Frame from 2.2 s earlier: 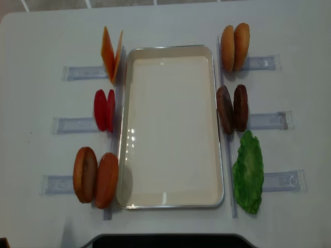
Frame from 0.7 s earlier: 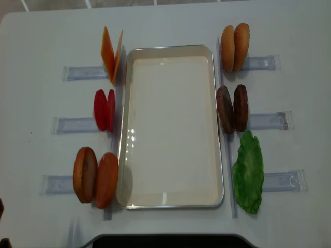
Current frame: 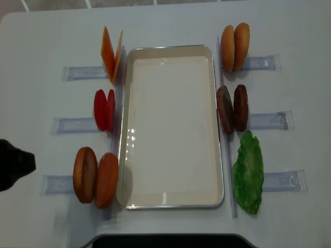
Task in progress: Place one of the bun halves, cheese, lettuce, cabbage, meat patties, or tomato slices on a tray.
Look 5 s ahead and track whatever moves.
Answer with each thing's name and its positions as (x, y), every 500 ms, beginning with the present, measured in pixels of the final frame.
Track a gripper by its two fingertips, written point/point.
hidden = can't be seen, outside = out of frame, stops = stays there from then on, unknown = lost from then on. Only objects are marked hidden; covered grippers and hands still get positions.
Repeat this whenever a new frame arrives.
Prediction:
flat bun half with pale cut face: (107, 180) (107, 180) (107, 180) (107, 180) (107, 180) (107, 180) (106, 180) (106, 180) (106, 174) (118, 154) (142, 126)
black robot gripper: (33, 157)/(34, 167) (30, 154)/(23, 167) (26, 152)/(12, 167) (32, 151)/(11, 166) (78, 156)/(56, 163) (120, 155)/(97, 159) (130, 158)/(102, 164) (121, 171)/(98, 175) (114, 172)/(98, 174) (123, 149)/(112, 151) (143, 119)/(134, 123)

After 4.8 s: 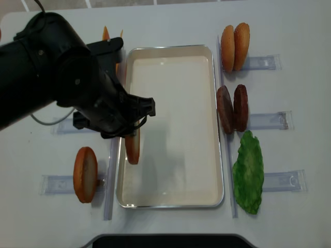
flat bun half with pale cut face: (132, 137) (152, 115) (162, 114) (172, 114) (180, 114) (181, 115) (183, 117) (182, 124) (180, 129) stops
black robot gripper: (136, 130)/(126, 133) (150, 109)/(143, 113) (160, 109)/(153, 114) (169, 109)/(163, 114) (176, 110)/(171, 115) (177, 112)/(171, 118) (177, 114)/(172, 120) (174, 127)/(166, 132) (162, 125)/(152, 131) (145, 102)/(131, 106) (115, 94)/(98, 95)

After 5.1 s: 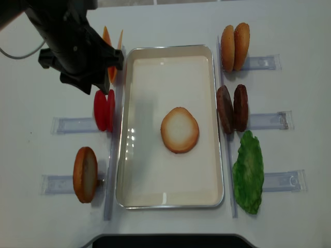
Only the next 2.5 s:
black robot gripper: (107, 94)/(89, 94) outside outside (4, 205)/(8, 224) (3, 235)/(5, 246) outside

